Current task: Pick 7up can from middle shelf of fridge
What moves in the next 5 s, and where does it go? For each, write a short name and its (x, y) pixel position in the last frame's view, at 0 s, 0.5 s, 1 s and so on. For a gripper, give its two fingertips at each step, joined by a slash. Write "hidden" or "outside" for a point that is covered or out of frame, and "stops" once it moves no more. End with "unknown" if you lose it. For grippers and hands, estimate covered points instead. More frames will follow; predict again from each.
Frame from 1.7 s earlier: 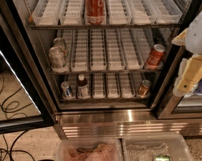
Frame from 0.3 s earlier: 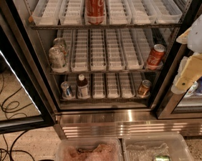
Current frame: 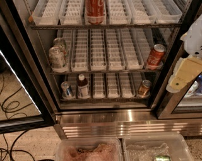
robot gripper with yellow fingers: (181, 39)/(170, 90) (168, 69)/(163, 86) (162, 80)/(159, 85) (145, 80)/(142, 84) (136, 80)/(134, 84) (130, 82)/(127, 86) (120, 87)/(117, 91) (118, 86)/(115, 90) (113, 86)/(111, 89) (107, 85)/(104, 88) (96, 86)/(93, 90)

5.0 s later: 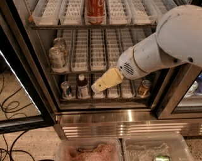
robot gripper with yellow fingers: (96, 86)/(93, 90) (91, 86)/(88, 89) (85, 87)/(82, 90) (79, 86)/(77, 90) (75, 83)/(73, 86) (73, 82)/(71, 85) (72, 80)/(70, 83) (72, 78)/(70, 81) (72, 75)/(70, 78) (71, 75)/(70, 77) (66, 73)/(64, 76)

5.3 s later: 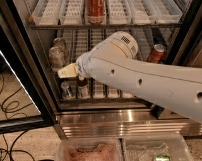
robot gripper with yellow fingers: (61, 72)/(59, 75) (61, 69)/(57, 72) (60, 64)/(52, 68) (64, 62)/(49, 68) (63, 60)/(43, 65) (64, 60)/(43, 64) (64, 64)/(42, 69) (64, 64)/(42, 69) (66, 63)/(44, 67) (67, 62)/(46, 65) (68, 60)/(49, 63)

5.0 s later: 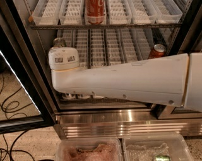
silver-green 7up can: (57, 58) hidden hidden hidden hidden (57, 58) (57, 58) (57, 58) (57, 58) (57, 57) (55, 54)
robot gripper with yellow fingers: (68, 60)/(49, 63) (67, 60)/(47, 63) (66, 60)/(45, 63) (66, 58)/(46, 61) (65, 58)/(47, 60) (65, 58)/(49, 60) (64, 58)/(51, 60) (64, 58)/(51, 60) (64, 58)/(51, 60) (63, 57)/(51, 59) (62, 54)/(49, 57)

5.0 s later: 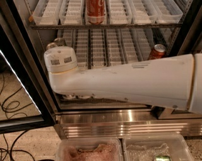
silver-green 7up can: (55, 54) (53, 52) (52, 53) (72, 119) (81, 156) (83, 156) (84, 156) stops
green and silver soda can: (61, 48) (60, 52) hidden (58, 58) stops
brown bottle with white cap: (83, 86) hidden hidden (86, 86) hidden hidden (97, 156) (95, 157) stops
robot gripper with yellow fingers: (62, 54)/(49, 57) (60, 51)/(48, 56) (59, 52)/(47, 57) (69, 54)/(63, 56) (73, 53)/(70, 54) (75, 53)/(72, 54) (69, 53)/(66, 53) (67, 51)/(64, 52) (66, 50)/(63, 51) (67, 50)/(64, 51) (70, 50)/(67, 51)

